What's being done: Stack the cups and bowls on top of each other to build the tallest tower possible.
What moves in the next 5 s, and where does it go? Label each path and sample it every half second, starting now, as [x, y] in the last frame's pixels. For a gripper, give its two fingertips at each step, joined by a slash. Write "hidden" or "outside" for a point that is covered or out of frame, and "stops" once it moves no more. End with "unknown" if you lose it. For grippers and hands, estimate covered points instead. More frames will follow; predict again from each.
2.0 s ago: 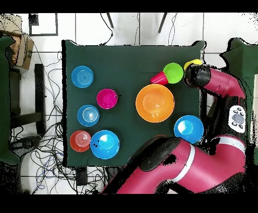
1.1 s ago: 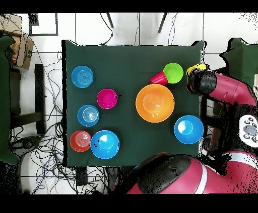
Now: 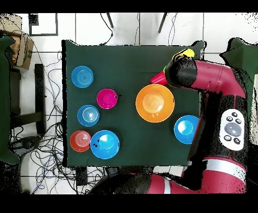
yellow cup: [184, 57] [181, 59] [180, 62] hidden hidden [160, 61] [155, 67] hidden [156, 78] [157, 80] [158, 85]
gripper: [189, 64]/[189, 64] [185, 67]/[185, 67] [185, 69]/[185, 69] [181, 70]/[181, 70] [173, 69]/[173, 69] [163, 67]/[163, 67] [159, 73]/[159, 73] [157, 82]/[157, 82] [158, 83]/[158, 83] [159, 85]/[159, 85] [162, 91]/[162, 91]

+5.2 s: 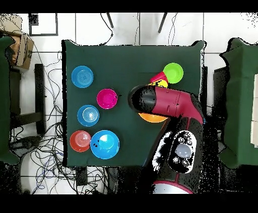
yellow cup: [159, 87] [158, 90] [159, 89] [162, 89] [163, 92] [160, 94] [154, 93] [154, 101] [156, 107] hidden [156, 104]
gripper: [162, 93]/[162, 93] [161, 96]/[161, 96] [162, 96]/[162, 96] [164, 95]/[164, 95] [167, 98]/[167, 98] [164, 101]/[164, 101] [156, 99]/[156, 99] [151, 99]/[158, 103] [152, 98]/[159, 103] [156, 98]/[164, 102] [181, 87]/[187, 93]

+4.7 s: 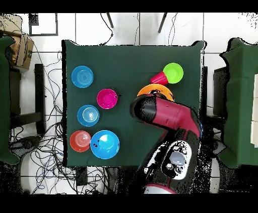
yellow cup: hidden [156, 103] [155, 100] [155, 98] stops
gripper: [163, 96]/[170, 101] [191, 80]/[197, 86] [196, 67]/[203, 72] [193, 62]/[199, 68] [192, 59]/[199, 65] [189, 56]/[196, 61] [180, 53]/[187, 57] [169, 50]/[176, 54] [170, 50]/[177, 55] [177, 50]/[184, 55] [177, 52]/[184, 57]

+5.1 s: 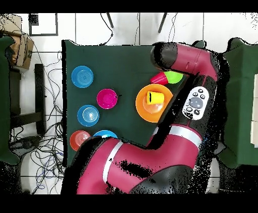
small green bowl: [173, 73] [173, 73] [173, 73] [173, 73] [173, 73] [173, 72] [175, 66] hidden [181, 61] stops
gripper: [176, 53]/[183, 58] [170, 56]/[176, 61] [166, 60]/[172, 65] [165, 64]/[170, 69] [165, 64]/[171, 70] [169, 64]/[174, 69] [169, 58]/[174, 63] [169, 52]/[175, 56] [173, 50]/[173, 50] [175, 47]/[175, 47] [176, 45]/[176, 45]

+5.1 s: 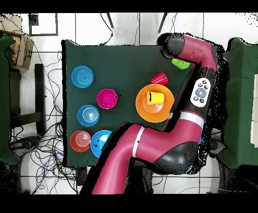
gripper: [176, 45]/[176, 45] [177, 44]/[177, 44] [176, 38]/[182, 43] [182, 40]/[188, 46] [186, 45]/[192, 51] [186, 41]/[192, 48] [181, 39]/[187, 45] [178, 42]/[184, 48] [177, 42]/[184, 48] [177, 43]/[184, 48] [175, 45]/[181, 50]

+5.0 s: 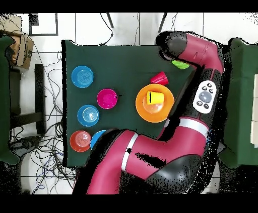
gripper: [175, 45]/[181, 50] [172, 49]/[178, 54] [172, 49]/[178, 54] [172, 48]/[178, 53] [170, 49]/[176, 54] [169, 51]/[175, 55] [165, 49]/[171, 54] [159, 48]/[166, 52] [157, 40]/[163, 45] [151, 33]/[158, 39] [140, 32]/[147, 37]

